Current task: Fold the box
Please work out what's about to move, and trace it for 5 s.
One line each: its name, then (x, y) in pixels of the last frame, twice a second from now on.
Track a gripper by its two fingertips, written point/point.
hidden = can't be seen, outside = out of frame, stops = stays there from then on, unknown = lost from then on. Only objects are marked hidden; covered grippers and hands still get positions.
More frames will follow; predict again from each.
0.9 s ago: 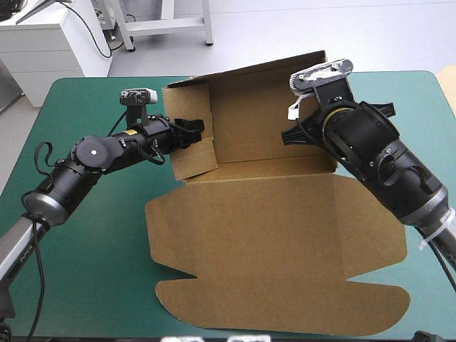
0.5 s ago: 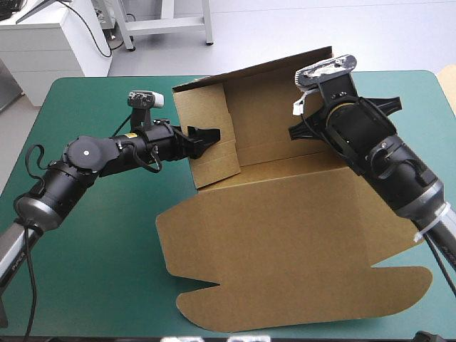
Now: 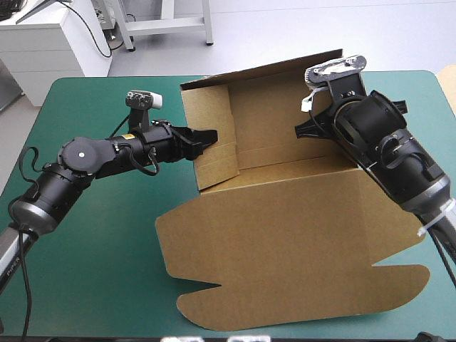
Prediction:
brown cardboard box: (289, 199) (278, 209) (256, 224) (259, 232) (261, 238) (257, 239) (253, 240) (251, 240) (251, 240) (251, 240) (272, 225)
left gripper: (212, 138)/(217, 135) (192, 141)/(196, 139) (177, 159)/(182, 157) (188, 161)/(193, 161) (192, 169)/(197, 169) (186, 158)/(197, 159) (180, 146)/(197, 148) (164, 163)/(182, 166) (141, 205)/(153, 207) (118, 246)/(125, 248) (109, 260)/(114, 263)
right gripper: (333, 125)/(339, 125) (325, 132)/(330, 131) (309, 151)/(315, 150) (312, 159)/(318, 158) (310, 170)/(316, 169) (303, 168)/(318, 167) (296, 166)/(320, 164) (292, 167)/(321, 166) (293, 172)/(323, 171) (293, 176)/(324, 177) (317, 159)/(336, 159)

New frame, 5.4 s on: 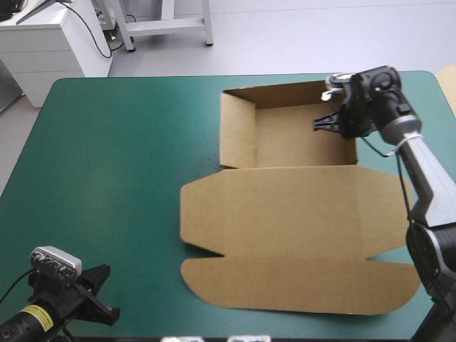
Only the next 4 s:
brown cardboard box: (296, 207) (386, 189) (392, 189) (395, 188) stops
left gripper: (105, 265)/(110, 267) (105, 265)/(110, 267) (95, 263)/(100, 265) (84, 261)/(89, 263) (74, 259)/(79, 260) (73, 258)/(78, 259) stops
right gripper: (345, 138)/(351, 138) outside outside outside (455, 129)/(455, 134) (418, 177)/(421, 179) (380, 227)/(385, 226) (393, 251)/(399, 249) (399, 256)/(405, 255)

